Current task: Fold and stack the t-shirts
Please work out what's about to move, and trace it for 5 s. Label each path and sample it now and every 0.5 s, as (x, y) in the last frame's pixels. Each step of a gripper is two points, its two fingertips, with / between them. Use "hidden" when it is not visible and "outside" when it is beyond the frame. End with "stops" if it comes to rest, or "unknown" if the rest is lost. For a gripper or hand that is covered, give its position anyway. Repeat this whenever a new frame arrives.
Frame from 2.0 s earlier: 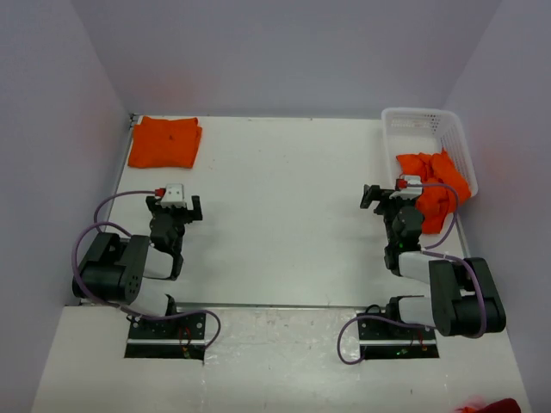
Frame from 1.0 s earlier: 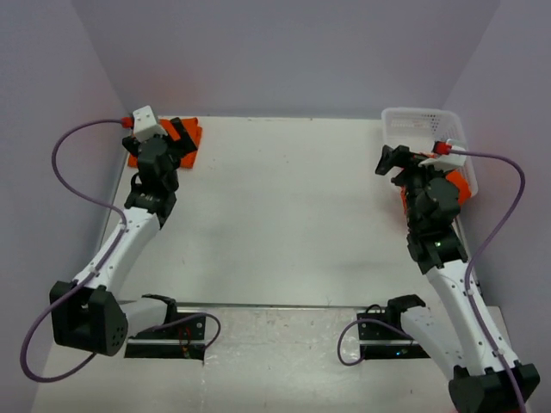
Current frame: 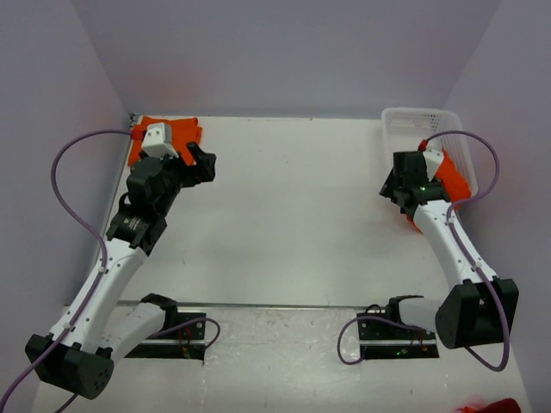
loose orange t-shirt: (433, 188) (433, 188) (433, 188) (431, 184) (425, 164) (406, 120) (361, 147) (362, 193) (316, 166) (277, 148) (277, 148)
robot's left gripper: (183, 159)/(214, 155) (179, 153)/(210, 149) (175, 145)/(207, 143) (174, 145)/(207, 143) (178, 172)/(209, 167) (181, 175)/(213, 172) (164, 170)/(198, 167) (151, 169)/(186, 162) (166, 168)/(199, 164) (203, 182)/(225, 183) (211, 177)/(233, 179)
robot's right gripper: (393, 192)/(415, 202) (398, 200)/(418, 210) (406, 202)/(422, 211) (416, 208)/(416, 208) (437, 132)/(437, 132) (417, 42)/(417, 42) (408, 65)/(408, 65) (375, 89)/(375, 89) (276, 84)/(286, 79) (292, 108)/(318, 99) (315, 191)/(322, 191)

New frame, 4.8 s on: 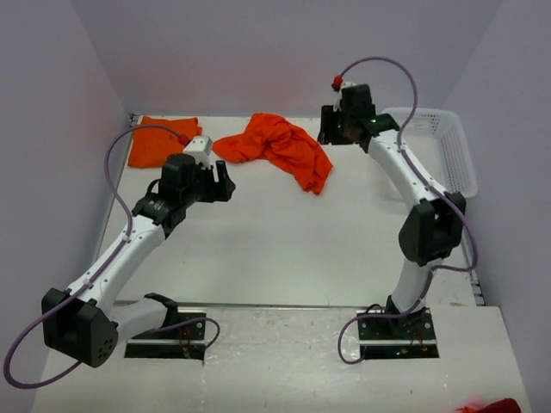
loose orange t-shirt: (277, 148) (277, 148) (277, 148) (277, 148) (277, 148) (277, 148) (296, 175) (317, 203) (315, 228) (301, 238) (296, 241)
robot's left gripper: (213, 184)/(234, 185) (210, 173)/(232, 175) (213, 174)/(235, 176) (212, 174)/(235, 176) (211, 173)/(234, 176) (210, 173)/(234, 176) (212, 186)/(235, 188) (214, 188)/(235, 189) (240, 197)/(254, 202) (208, 171)/(226, 174) (219, 192)/(236, 195)
robot's right gripper: (319, 140)/(330, 139) (310, 185)/(317, 185) (304, 169)/(313, 169) (304, 174)/(313, 174) (306, 181)/(312, 182) (309, 182)/(309, 182) (310, 117)/(310, 117) (331, 92)/(331, 92) (310, 127)/(310, 127) (246, 173)/(246, 173) (245, 189)/(260, 181)

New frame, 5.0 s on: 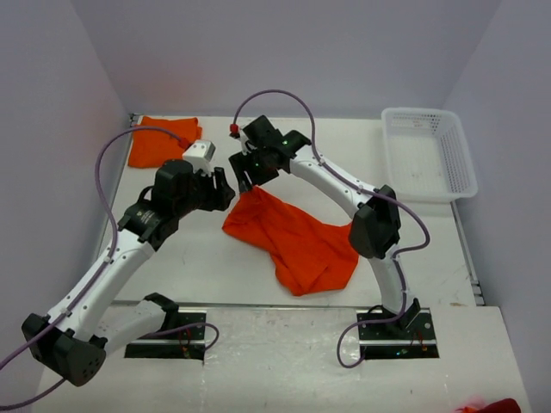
loose orange t-shirt: (296, 241) (296, 239) (296, 239) (296, 239) (296, 239) (296, 239) (296, 239) (296, 239) (296, 239) (296, 239) (294, 224)
robot's left gripper: (217, 190)/(234, 193) (236, 206)/(250, 209) (239, 206)/(254, 210) (240, 206)/(254, 211) (240, 206)/(254, 211) (240, 207)/(255, 211) (248, 208)/(262, 213) (251, 198)/(264, 202) (255, 200)/(267, 204) (261, 204)/(263, 204) (251, 187)/(251, 187)
robot's right gripper: (242, 191)/(257, 183) (295, 196)/(313, 191) (311, 243)/(325, 242) (315, 254)/(328, 255) (317, 263)/(326, 264) (324, 265)/(324, 265) (314, 241)/(314, 241) (316, 246)/(316, 246) (316, 246)/(316, 246) (316, 246)/(316, 246) (324, 228)/(324, 228)

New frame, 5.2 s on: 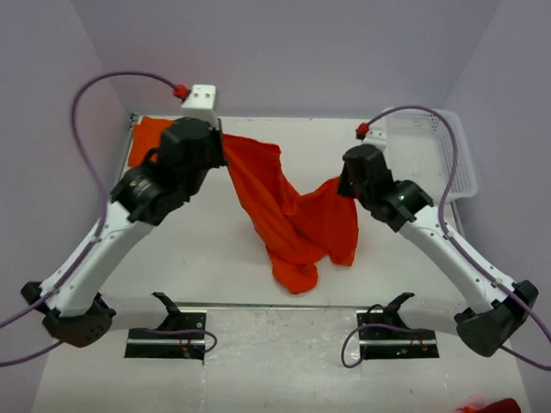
loose orange t-shirt: (293, 211) (287, 174) (274, 182) (252, 212) (266, 214) (288, 170) (288, 174) (289, 176) (290, 176) stops
robot's left gripper: (222, 139)/(222, 139) (134, 115)/(134, 115) (68, 93)/(68, 93) (72, 69)/(72, 69) (219, 99)/(219, 99) (224, 98)/(224, 98) (237, 106)/(237, 106) (247, 117)/(247, 117) (235, 120)/(235, 120) (222, 124)/(222, 124) (219, 136)/(223, 137)
robot's right gripper: (341, 180)/(341, 180) (422, 85)/(422, 85) (468, 112)/(468, 112) (449, 128)/(449, 128) (356, 146)/(356, 146) (366, 122)/(366, 122) (364, 128)/(364, 128) (383, 117)/(383, 117) (380, 124)/(380, 124) (385, 124)/(385, 124) (377, 134)/(383, 134)

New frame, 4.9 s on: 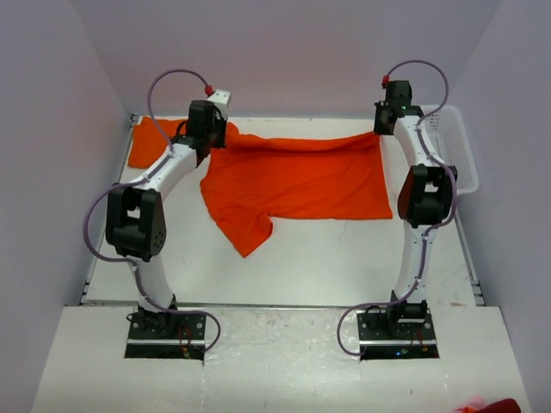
robot's left gripper: (220, 135)/(222, 136) (211, 103)/(227, 105) (232, 135)/(232, 135) (220, 118)/(230, 119) (222, 134)/(230, 135) (218, 138)/(218, 138) (196, 149)/(212, 148) (226, 118)/(242, 119) (244, 142)/(256, 143) (246, 146)/(258, 147) (247, 153)/(257, 154)
robot's right gripper: (380, 133)/(381, 133) (360, 132)/(384, 133) (343, 142)/(343, 142) (319, 164)/(326, 164) (320, 159)/(328, 158) (321, 163)/(327, 162) (315, 167)/(322, 166) (312, 182)/(319, 180) (318, 177)/(324, 176) stops

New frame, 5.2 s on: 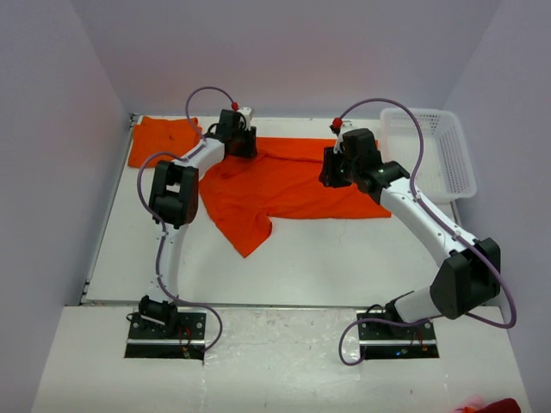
robot's left gripper: (248, 153)/(257, 154) (250, 153)/(254, 154) (254, 156)/(255, 156) (249, 177)/(260, 178) (258, 147)/(258, 147) (261, 158)/(268, 159) (256, 164)/(264, 165) (258, 160)/(264, 161) (258, 159)/(264, 159) (259, 163)/(264, 163) (268, 188)/(272, 189)
robot's right gripper: (320, 177)/(326, 177) (320, 178)/(326, 177) (318, 179)/(324, 178) (318, 182)/(324, 182) (316, 188)/(317, 187) (319, 186)/(321, 186) stops

